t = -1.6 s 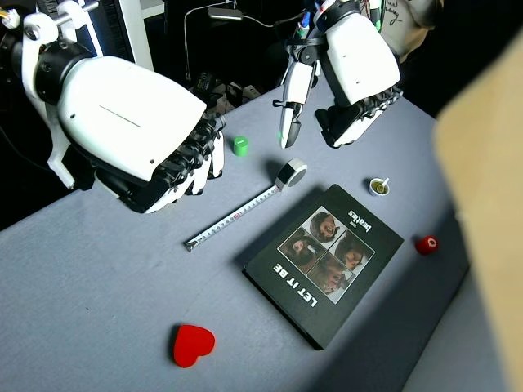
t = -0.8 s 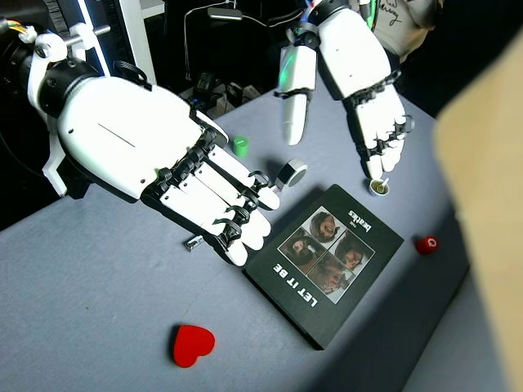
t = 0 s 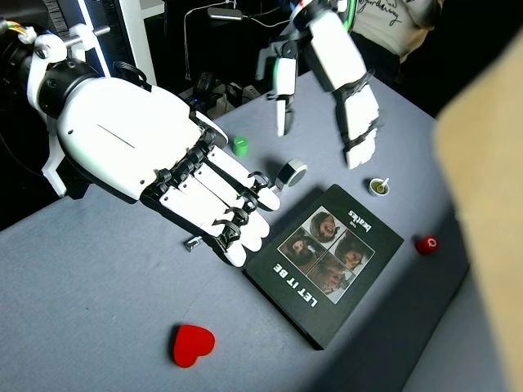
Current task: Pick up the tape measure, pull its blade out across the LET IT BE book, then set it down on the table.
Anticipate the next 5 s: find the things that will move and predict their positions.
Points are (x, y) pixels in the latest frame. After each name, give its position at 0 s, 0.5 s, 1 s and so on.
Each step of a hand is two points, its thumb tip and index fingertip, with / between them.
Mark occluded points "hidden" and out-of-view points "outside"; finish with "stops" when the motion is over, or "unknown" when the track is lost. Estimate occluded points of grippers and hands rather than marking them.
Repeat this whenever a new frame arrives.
right robot hand: (282, 135)/(351, 167) (276, 141)/(338, 174) (269, 147)/(324, 182) (263, 153)/(311, 190) (270, 155)/(315, 190) (273, 157)/(317, 191) (272, 158)/(314, 192) (272, 159)/(309, 192) (273, 161)/(302, 190) (275, 163)/(295, 187) (279, 166)/(293, 185)

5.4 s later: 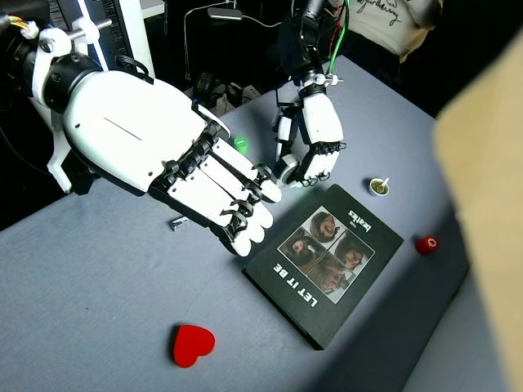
silver tape measure: (286, 167) (313, 165) (352, 172) (374, 174) (390, 174) (388, 175) (387, 175) (392, 175) stops
left robot hand: (229, 141)/(279, 198) (231, 139)/(285, 193) (260, 148)/(312, 214) (295, 199)/(321, 230) (330, 216)/(356, 241) (333, 235)/(362, 254) (333, 250)/(363, 264) (331, 254)/(360, 266) (331, 257)/(359, 269) stops
right robot hand: (279, 165)/(290, 183) (304, 160)/(319, 181) (340, 169)/(360, 189) (361, 170)/(380, 190) (375, 170)/(400, 188) (373, 171)/(398, 190) (372, 172)/(397, 191) (377, 171)/(403, 190) stops

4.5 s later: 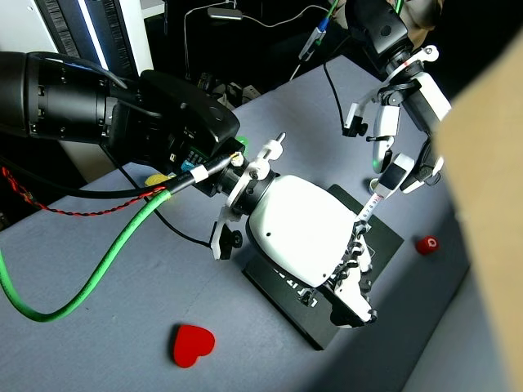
left robot hand: (330, 259)/(358, 270) (331, 260)/(359, 271) (333, 262)/(361, 273) (335, 264)/(362, 273) (335, 264)/(359, 272) (335, 264)/(357, 272) (335, 265)/(351, 273) (335, 266)/(346, 272) (328, 277)/(339, 283) (313, 301)/(324, 306) (295, 328)/(306, 335)

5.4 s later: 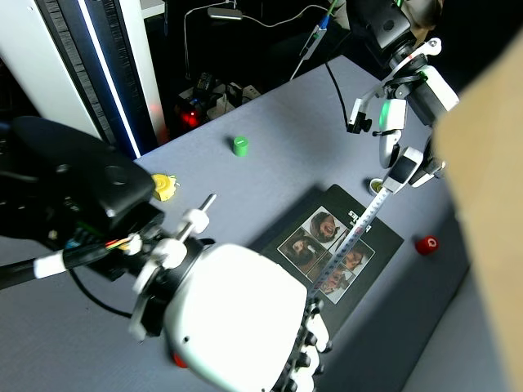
silver tape measure: (404, 169) (404, 168) (404, 168) (406, 167) (409, 166) (409, 168) (411, 170) (430, 167) (414, 168) (409, 168) (408, 169)
left robot hand: (282, 345)/(293, 352) (272, 359)/(283, 366) (262, 372)/(274, 378) (259, 368)/(284, 383) (255, 365)/(294, 388) (266, 295)/(332, 339) (280, 197)/(374, 260) (271, 159)/(366, 212) (265, 147)/(360, 203) stops
right robot hand: (385, 167)/(413, 185) (386, 166)/(413, 184) (386, 166)/(413, 184) (388, 165)/(417, 182) (391, 164)/(420, 181) (393, 164)/(419, 182) (397, 165)/(421, 183) (418, 161)/(437, 178) (402, 163)/(422, 180) (397, 163)/(418, 180) (396, 164)/(416, 181)

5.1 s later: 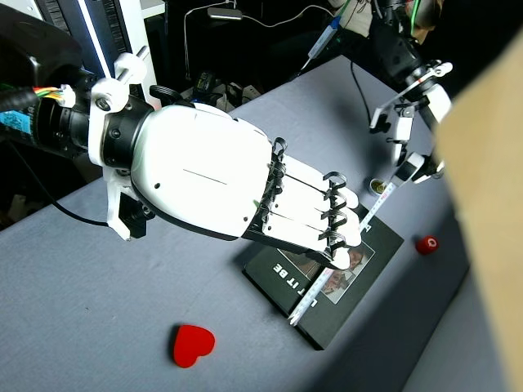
silver tape measure: (408, 169) (400, 156) (388, 145) (365, 142) (342, 138) (333, 144) (331, 150) (335, 161) (339, 173) stops
left robot hand: (264, 146)/(356, 202) (264, 145)/(355, 200) (264, 144)/(355, 199) (264, 143)/(354, 199) (263, 143)/(354, 199) (263, 142)/(354, 197) (262, 141)/(353, 195) (262, 141)/(352, 195) (262, 142)/(351, 195) (262, 143)/(349, 195) (249, 180)/(266, 220)
right robot hand: (395, 164)/(416, 181) (387, 152)/(409, 170) (376, 142)/(398, 160) (353, 138)/(374, 155) (331, 134)/(350, 150) (322, 140)/(341, 155) (319, 147)/(338, 162) (324, 149)/(347, 168) (345, 151)/(374, 175) (381, 157)/(417, 184) (367, 176)/(391, 171)

